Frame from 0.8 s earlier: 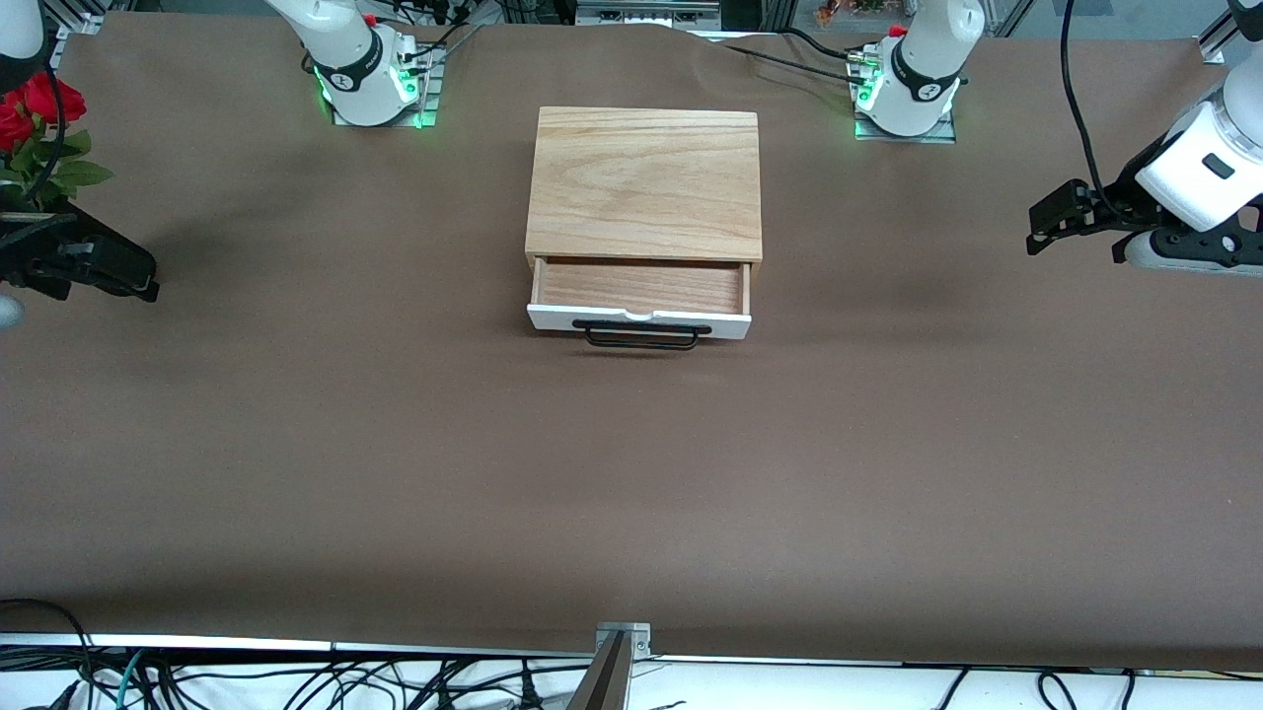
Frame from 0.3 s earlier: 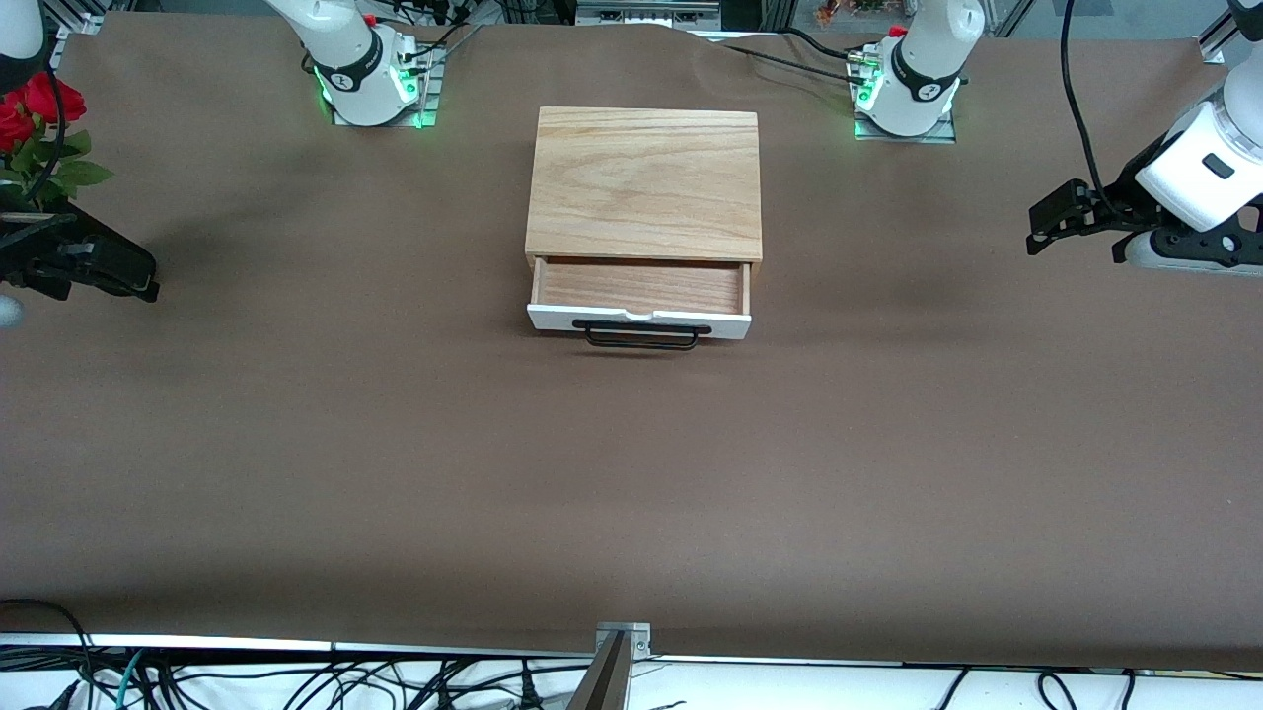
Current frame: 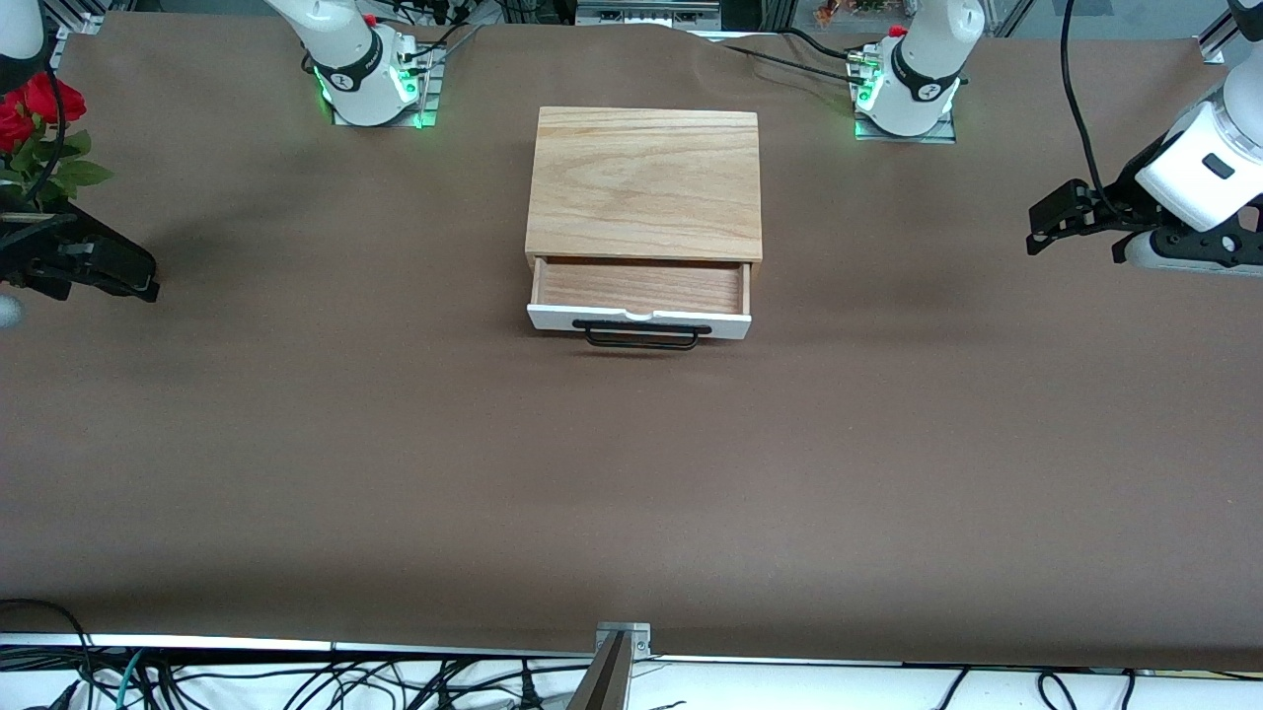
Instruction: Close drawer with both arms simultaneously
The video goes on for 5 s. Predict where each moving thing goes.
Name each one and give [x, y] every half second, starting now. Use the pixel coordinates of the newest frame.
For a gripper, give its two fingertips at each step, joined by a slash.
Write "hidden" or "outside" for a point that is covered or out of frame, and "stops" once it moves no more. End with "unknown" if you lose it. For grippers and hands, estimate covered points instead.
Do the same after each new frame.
robot's left gripper: [1031, 244]/[1111, 249] [1031, 244]/[1112, 249] [1033, 244]/[1114, 249] [1033, 244]/[1114, 249] [1033, 244]/[1113, 249] [936, 251]/[1006, 265] [805, 298]/[866, 320] [722, 324]/[776, 344] [684, 341]/[735, 349] [668, 325]/[717, 334] [669, 293]/[718, 303]
robot's right gripper: [72, 295]/[153, 297] [73, 295]/[153, 297] [73, 296]/[154, 298] [74, 297]/[155, 299] [75, 297]/[155, 299] [135, 315]/[211, 313] [319, 374]/[384, 360] [451, 392]/[507, 375] [540, 373]/[593, 358] [550, 361]/[602, 345] [554, 336]/[605, 320]

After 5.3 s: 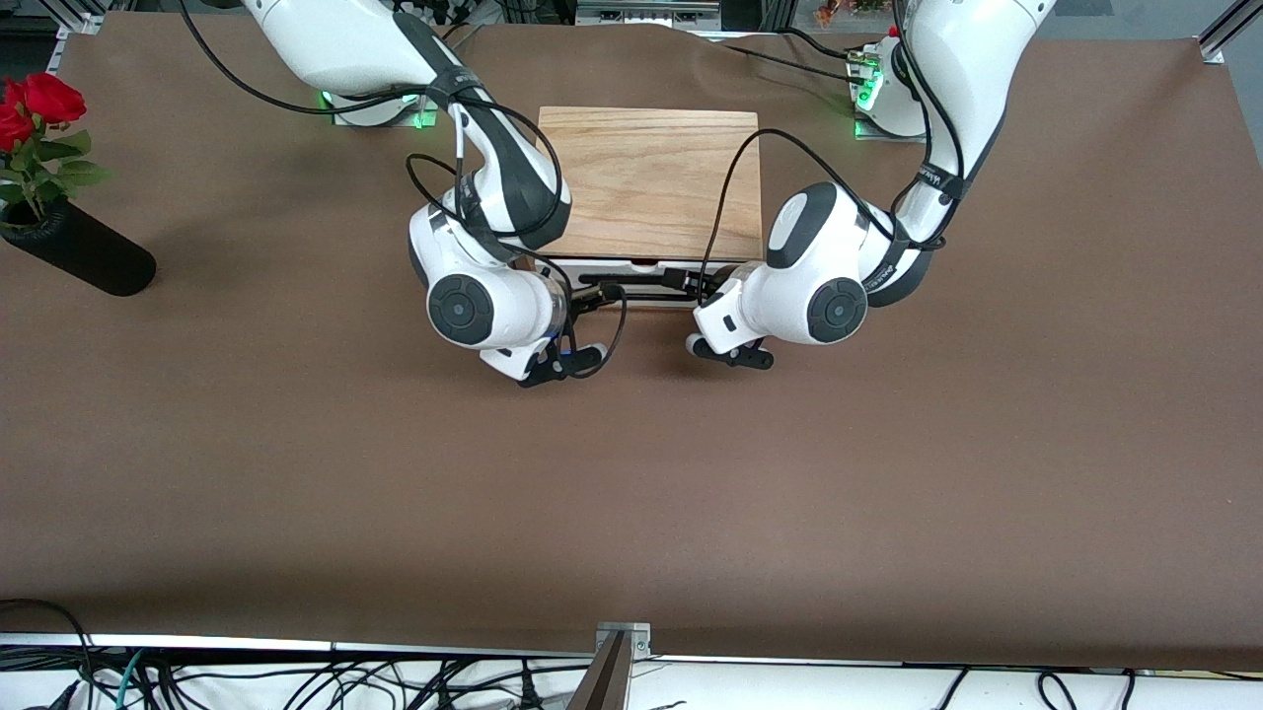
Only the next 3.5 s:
robot's left gripper: [671, 275]/[720, 285] [672, 265]/[721, 276] [673, 264]/[723, 275] [700, 274]/[752, 286] [825, 321]/[888, 328] [939, 319]/[1010, 320] [1017, 245]/[1100, 242] [1024, 245]/[1107, 241]
robot's right gripper: [559, 315]/[610, 297] [562, 287]/[612, 268] [561, 286]/[611, 266] [532, 334]/[586, 315] [386, 393]/[452, 382] [230, 375]/[304, 376] [93, 345]/[169, 354] [95, 292]/[176, 298]

